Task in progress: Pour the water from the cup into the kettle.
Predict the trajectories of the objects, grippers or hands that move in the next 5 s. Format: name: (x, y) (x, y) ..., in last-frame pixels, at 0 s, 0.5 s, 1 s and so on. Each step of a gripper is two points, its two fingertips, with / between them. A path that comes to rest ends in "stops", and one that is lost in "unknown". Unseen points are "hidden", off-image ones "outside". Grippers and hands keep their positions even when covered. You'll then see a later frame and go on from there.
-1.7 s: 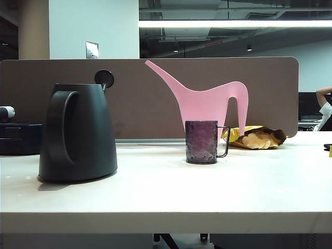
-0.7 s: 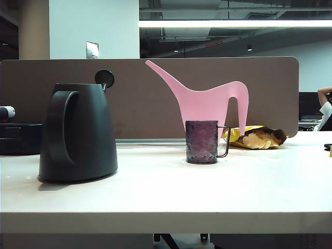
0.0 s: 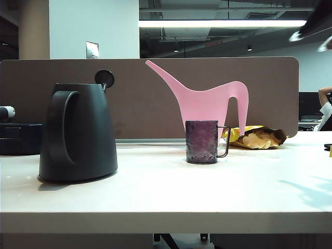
purple textured glass cup: (204, 142) (204, 142) (204, 142) (204, 142) (203, 142) (205, 140) (208, 138) (211, 119) (212, 73) (199, 24) (157, 25)
robot's right gripper: (297, 22)/(323, 35) (245, 102)/(269, 112) (223, 128)/(246, 136) (219, 135)/(242, 142) (215, 137)/(235, 144) (214, 141)/(230, 146) (222, 144)/(223, 144) (221, 132)/(222, 132) (228, 71)/(228, 72) (211, 24)/(212, 25) (167, 12)/(168, 12)

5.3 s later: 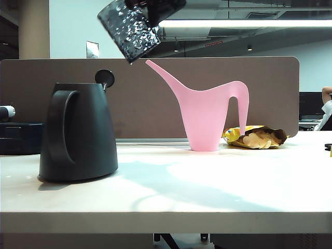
purple textured glass cup: (130, 30) (123, 41) (118, 53) (111, 60) (103, 60) (104, 61) (103, 58) (102, 60) (100, 47) (114, 13) (159, 2)
robot's right gripper: (143, 20)/(144, 19) (129, 26)/(129, 26) (112, 29)/(113, 28) (109, 32)/(110, 31) (93, 33)/(93, 32) (95, 34)/(95, 33) (94, 33)/(94, 31) (93, 34)/(93, 33) (91, 27)/(91, 26) outside outside

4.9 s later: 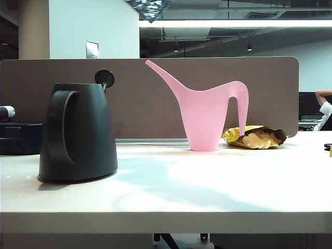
purple textured glass cup: (145, 0) (194, 7) (210, 47) (214, 92) (210, 125) (209, 141) (208, 144) stops
robot's right gripper: outside outside (223, 47)/(224, 47) (232, 92)/(233, 92) (226, 129)/(227, 129) (225, 143)/(226, 144) (223, 147)/(229, 148) (224, 146)/(233, 147) (229, 141)/(239, 142) (249, 114)/(253, 114) (321, 54)/(322, 54)

